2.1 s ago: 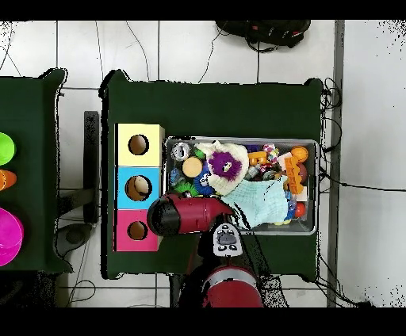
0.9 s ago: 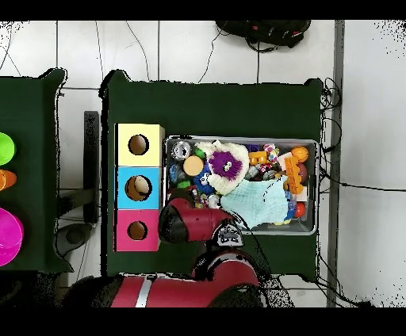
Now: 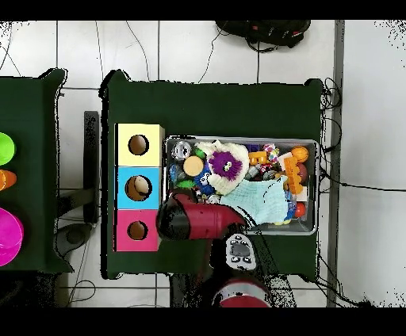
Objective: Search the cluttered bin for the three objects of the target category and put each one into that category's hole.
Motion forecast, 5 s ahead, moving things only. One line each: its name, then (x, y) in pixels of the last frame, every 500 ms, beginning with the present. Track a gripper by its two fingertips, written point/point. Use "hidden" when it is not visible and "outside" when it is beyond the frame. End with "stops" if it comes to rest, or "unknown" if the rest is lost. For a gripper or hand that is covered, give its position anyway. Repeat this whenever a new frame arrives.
tan round-topped object: (193, 166) (193, 166) (193, 166) (193, 165) (191, 162) (188, 159) (189, 159) (189, 158) hidden hidden hidden
gripper: (182, 191)/(195, 190) (174, 197)/(188, 195) (191, 182)/(204, 182) (204, 172)/(217, 173) (191, 167)/(203, 167) (189, 166)/(201, 166) (192, 163)/(204, 163) (195, 159)/(208, 160) (191, 164)/(204, 164) (186, 164)/(199, 164) (182, 151)/(195, 150)

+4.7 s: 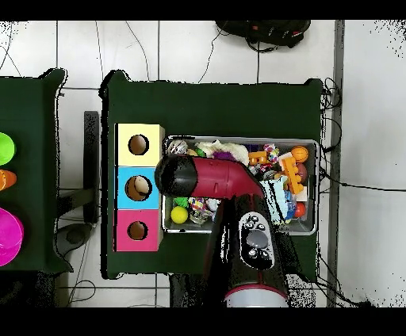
gripper: (184, 164)/(198, 163) (182, 151)/(195, 150) (180, 164)/(193, 163) (181, 172)/(194, 171) (184, 175)/(196, 174) (178, 175)/(190, 174) (167, 179)/(180, 178) (172, 181)/(184, 181) (183, 185)/(195, 185) (183, 187)/(195, 187) (179, 186)/(191, 187)

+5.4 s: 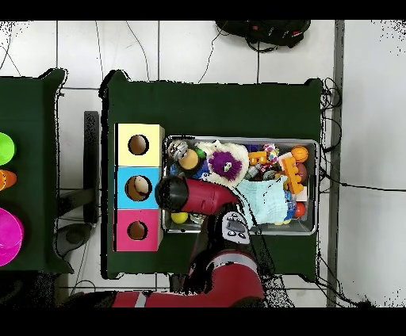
gripper: (178, 186)/(190, 186) (180, 180)/(192, 180) (181, 177)/(193, 177) (181, 177)/(192, 177) (185, 176)/(185, 176) (185, 176)/(185, 176) (185, 176)/(185, 176) (184, 178)/(184, 178) (183, 184)/(183, 184) (183, 182)/(183, 182) (194, 169)/(194, 169)

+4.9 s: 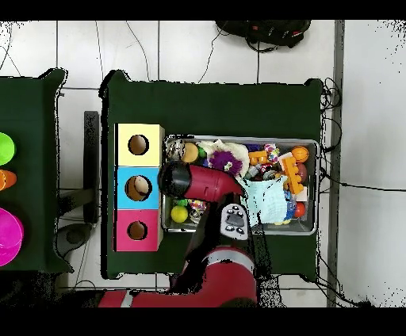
gripper: (193, 170)/(193, 170) (198, 162)/(198, 162) (199, 162)/(199, 162) (198, 162)/(201, 162) (198, 162)/(203, 162) (196, 163)/(202, 164) (183, 162)/(191, 162) (180, 161)/(191, 161) (182, 167)/(194, 166) (177, 173)/(189, 173) (175, 175)/(187, 175)

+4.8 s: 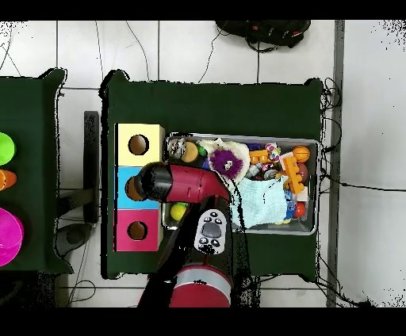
gripper: (175, 175)/(187, 175) (176, 174)/(188, 174) (180, 171)/(191, 171) (181, 167)/(193, 167) (180, 164)/(191, 164) (184, 163)/(188, 162) (184, 163)/(189, 162) (184, 163)/(188, 163) (179, 174)/(184, 174) (173, 176)/(178, 176) (172, 168)/(178, 169)

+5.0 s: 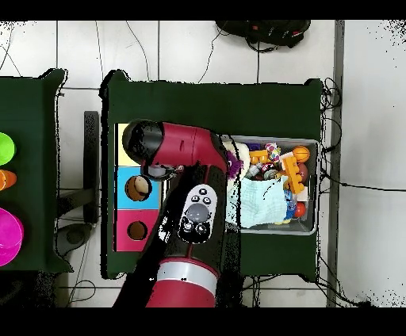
gripper: (173, 168)/(178, 168) (179, 157)/(184, 158) (168, 158)/(174, 159) (143, 165)/(150, 165) (141, 180)/(148, 181) (148, 189)/(154, 190) (144, 203)/(150, 204) (136, 210)/(142, 210) (134, 214)/(140, 214) (136, 212)/(142, 213) (137, 201)/(143, 202)

